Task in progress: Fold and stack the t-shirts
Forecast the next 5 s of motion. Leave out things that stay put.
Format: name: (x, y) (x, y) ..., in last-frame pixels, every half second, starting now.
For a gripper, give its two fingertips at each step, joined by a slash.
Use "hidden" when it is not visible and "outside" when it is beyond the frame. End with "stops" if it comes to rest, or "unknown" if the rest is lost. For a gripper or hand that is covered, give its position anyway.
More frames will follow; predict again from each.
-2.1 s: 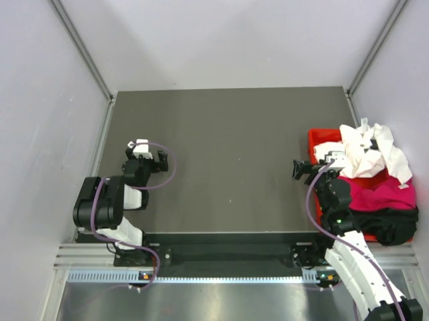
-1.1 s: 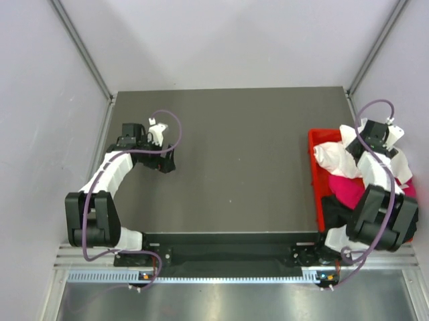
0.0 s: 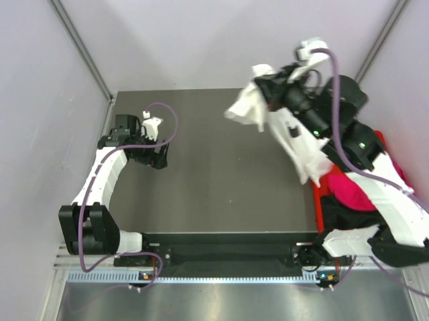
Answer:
white t-shirt with robot print: (286, 128) (236, 153) (206, 173) (206, 173) (208, 171) (221, 169) (237, 167) (238, 155) (229, 159) (220, 181) (226, 170)
robot's left gripper: (147, 158)/(166, 165) (130, 152)/(152, 157) (144, 161)/(161, 168) (156, 149)/(172, 154) (155, 157)/(171, 162) (180, 182)/(191, 198) (190, 194)/(197, 210) (173, 158)/(173, 158) (107, 96)/(107, 96) (154, 128)/(154, 128) (160, 123)/(160, 123)
robot's right gripper: (254, 77)/(254, 77) (215, 101)/(215, 101) (266, 145)/(282, 144) (219, 174)/(229, 163) (222, 163)/(222, 163) (282, 128)/(282, 128) (284, 134)/(284, 134) (289, 122)/(289, 122) (326, 128)/(326, 128) (266, 110)/(266, 110) (249, 104)/(264, 108)

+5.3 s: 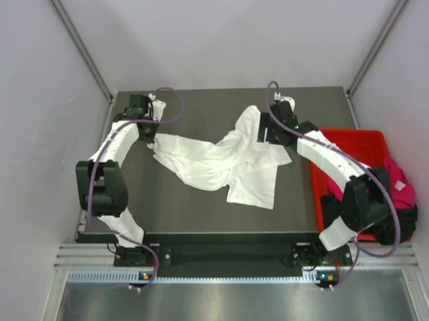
white t-shirt with robot print: (231, 162) (231, 161) (232, 162) (232, 162) (229, 160) (223, 158) (223, 157) (223, 157) (223, 157) (218, 157) (222, 165)
robot's left gripper: (150, 141)/(150, 141) (139, 157)/(159, 165) (149, 157)/(161, 162) (158, 158)/(158, 158) (147, 116)/(147, 116) (167, 98)/(181, 102) (156, 149)/(167, 155) (163, 162)/(175, 169) (176, 161)/(176, 161) (134, 153)/(134, 153) (115, 135)/(115, 135)
robot's right gripper: (262, 137)/(281, 139) (264, 189)/(278, 189) (269, 187)/(269, 187) (274, 185)/(274, 185) (283, 183)/(283, 183) (284, 184)/(284, 184) (284, 182)/(284, 182) (284, 182)/(284, 182) (286, 180)/(286, 180) (292, 154)/(292, 154) (303, 144)/(303, 144)

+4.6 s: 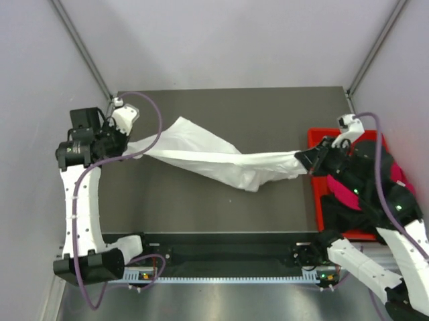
white t-shirt with robot print: (217, 156) (224, 168) (191, 89) (207, 88) (207, 156) (204, 164) (202, 156) (201, 147) (201, 147) (202, 146) (203, 150)
robot's left gripper: (126, 148)/(126, 148) (115, 129)/(115, 129) (93, 51)/(93, 51) (111, 92)/(111, 92) (133, 191)/(133, 191) (131, 194)/(131, 194) (133, 165)/(133, 165) (126, 153)/(134, 156) (115, 173)/(129, 176) (122, 174)/(136, 177) (132, 171)/(132, 171)
robot's right gripper: (298, 152)/(298, 152) (289, 127)/(289, 127) (284, 27)/(284, 27) (297, 92)/(297, 92) (277, 201)/(277, 201) (271, 198)/(271, 198) (263, 163)/(263, 163) (257, 148)/(264, 148) (266, 162)/(280, 162) (265, 179)/(270, 179) (271, 179)/(271, 179)

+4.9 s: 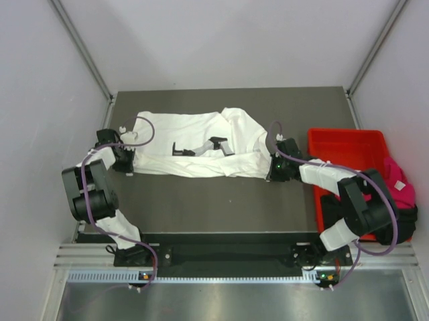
white t-shirt with robot print: (202, 146) (206, 164) (205, 172) (204, 175) (204, 176) (204, 176) (204, 182) (204, 188) stops
robot's left gripper: (133, 171)/(133, 171) (126, 190)/(126, 190) (108, 188)/(128, 197) (121, 151)/(139, 152) (126, 143)/(141, 142) (138, 145)/(138, 145) (131, 145)/(131, 145) (128, 175)/(128, 175) (127, 181)/(127, 181) (120, 147)/(120, 147) (125, 172)/(125, 172)
robot's right gripper: (269, 178)/(269, 178) (281, 200)/(281, 200) (281, 195)/(298, 199) (248, 116)/(262, 114) (239, 125)/(243, 124) (238, 128)/(238, 128) (258, 126)/(258, 126) (271, 180)/(271, 180) (270, 180)/(270, 180) (269, 162)/(269, 162) (272, 192)/(272, 192)

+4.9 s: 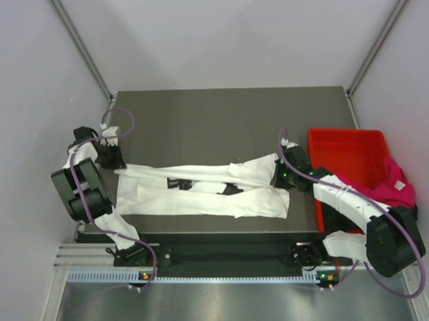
white t-shirt with robot print: (204, 189) (204, 190) (204, 190) (204, 182) (204, 176) (204, 176) (201, 174) (209, 169) (218, 167) (221, 167) (222, 164)
robot's left gripper: (126, 167)/(126, 167) (117, 176)/(130, 177) (120, 164)/(136, 166) (130, 172)/(130, 172) (126, 178)/(134, 178) (123, 172)/(136, 174) (137, 182)/(137, 182) (172, 199)/(172, 199) (198, 211)/(199, 216) (170, 202)/(176, 212) (167, 201)/(174, 210)
robot's right gripper: (272, 183)/(272, 183) (268, 189)/(279, 190) (270, 164)/(281, 165) (267, 154)/(267, 154) (252, 125)/(263, 127) (274, 147)/(288, 149) (277, 163)/(277, 163) (257, 119)/(257, 119) (250, 105)/(255, 107) (257, 109)/(264, 113) (251, 106)/(251, 106)

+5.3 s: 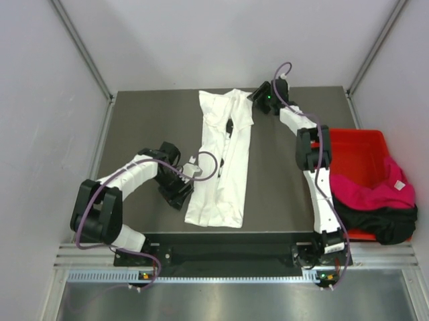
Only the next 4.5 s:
robot's left gripper: (173, 201)/(181, 210) (176, 197)/(184, 206) (178, 192)/(186, 201) (185, 185)/(191, 192) (194, 167)/(204, 170) (202, 168)/(203, 168) stops
robot's right gripper: (248, 98)/(255, 105) (250, 148)/(263, 152) (240, 219)/(244, 220) (255, 222)/(255, 222) (237, 173)/(256, 175) (218, 154)/(219, 154) (216, 154)/(216, 154) (233, 152)/(233, 152) (219, 161)/(220, 160) (223, 186)/(224, 186)

